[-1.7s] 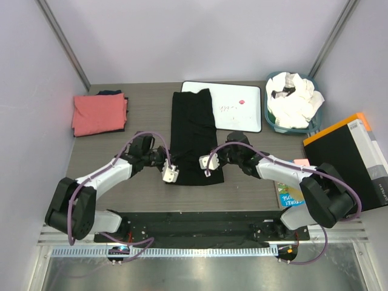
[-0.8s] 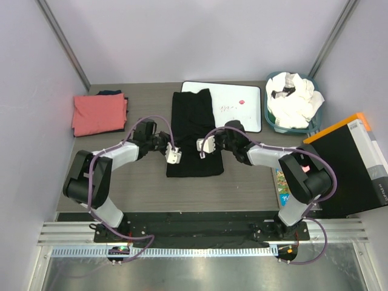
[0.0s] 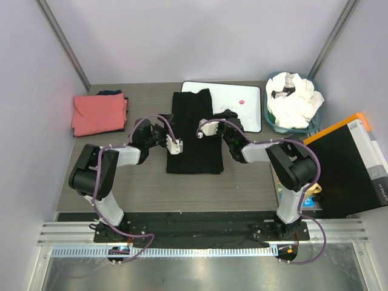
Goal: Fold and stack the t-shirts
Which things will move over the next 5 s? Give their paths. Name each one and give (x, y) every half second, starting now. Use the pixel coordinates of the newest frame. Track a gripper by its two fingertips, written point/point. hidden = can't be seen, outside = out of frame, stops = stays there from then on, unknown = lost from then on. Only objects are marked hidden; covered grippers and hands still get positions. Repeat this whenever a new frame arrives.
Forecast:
black t-shirt: (194, 133) (194, 133) (194, 133) (194, 133) (194, 133) (193, 143) (189, 163) (189, 164) (189, 160) (189, 156) (188, 155)
robot's left gripper: (171, 117)/(172, 133) (171, 126)/(169, 144) (177, 169)/(167, 186) (179, 162)/(170, 177) (177, 164)/(172, 172) (172, 176)/(172, 176) (164, 196)/(164, 196) (167, 183)/(167, 183) (169, 163)/(169, 163) (166, 149)/(166, 149) (163, 146)/(163, 146)
robot's right gripper: (224, 121)/(227, 110) (227, 135)/(229, 122) (222, 176)/(219, 163) (219, 178)/(216, 165) (214, 170)/(213, 167) (217, 174)/(217, 173) (217, 187)/(217, 187) (215, 175)/(215, 175) (212, 149)/(212, 149) (203, 134)/(203, 133) (196, 127)/(196, 123)

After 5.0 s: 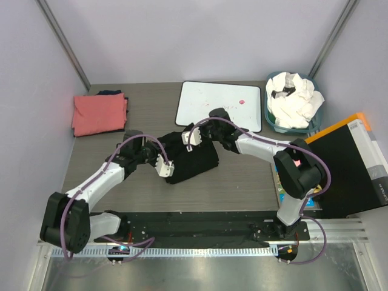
black t-shirt: (189, 155) (187, 155) (186, 155) (186, 154) (185, 154) (180, 155) (177, 154) (176, 154) (176, 154) (177, 152) (178, 147)
robot's left gripper: (163, 147)/(163, 147) (158, 122)/(157, 137) (160, 118)/(160, 118) (181, 158)/(181, 158) (184, 168)/(184, 168) (167, 173)/(167, 173) (167, 158)/(166, 160) (177, 163)/(169, 182) (174, 166)/(171, 184) (177, 171)/(177, 171) (180, 159)/(180, 159)
robot's right gripper: (196, 128)/(196, 125) (200, 127)/(202, 111) (207, 123)/(207, 123) (205, 143)/(205, 143) (202, 144)/(202, 144) (208, 146)/(208, 146) (205, 148)/(211, 143) (204, 145)/(212, 143) (205, 140)/(213, 137) (208, 145)/(215, 147) (204, 145)/(211, 149)

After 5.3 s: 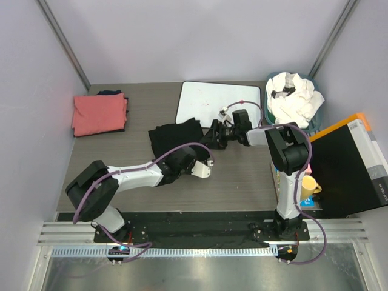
robot's left gripper: (180, 155)/(180, 156) (177, 148)/(177, 148) (180, 150)/(179, 171) (159, 151)/(166, 171) (139, 150)/(155, 159) (145, 155)/(156, 153) (144, 148)/(157, 145) (151, 148)/(166, 144) (154, 147)/(168, 142) (156, 147)/(168, 141) (156, 150)/(168, 145)
robot's right gripper: (200, 144)/(206, 148) (197, 142)/(203, 146) (204, 140)/(211, 144) (214, 136)/(223, 129) (208, 165)/(204, 147) (199, 173)/(191, 157) (190, 172)/(182, 157) (184, 167)/(176, 152) (182, 165)/(176, 153) (177, 158)/(176, 156) (179, 155)/(178, 154)

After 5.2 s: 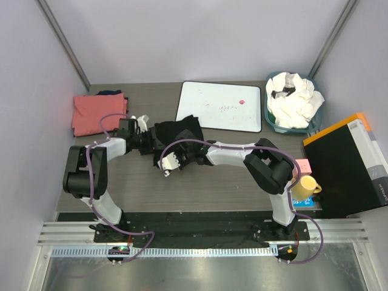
black t-shirt: (178, 141) (179, 140) (169, 132) (153, 120) (134, 110) (127, 108) (123, 104) (117, 104) (111, 106) (108, 108) (105, 110)
robot's left gripper: (157, 152)/(166, 149) (166, 151)/(166, 151) (159, 135)/(159, 135) (144, 109)/(145, 109) (125, 101)/(125, 101) (118, 100)/(118, 100) (111, 92)/(111, 92) (102, 92)/(102, 92) (94, 94)/(94, 94) (91, 96)/(91, 96) (89, 104)/(89, 104)
robot's right gripper: (179, 154)/(179, 153) (183, 157)/(177, 144) (190, 153)/(186, 132) (202, 146)/(200, 124) (205, 146)/(203, 125) stops

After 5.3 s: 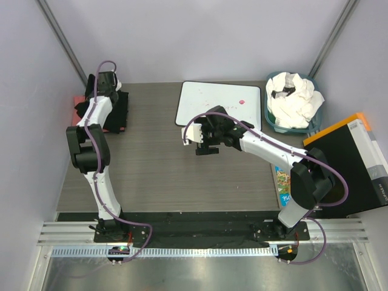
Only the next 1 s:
robot's left gripper: (85, 104)/(86, 105) (72, 103)/(88, 114) (89, 100)/(109, 108)

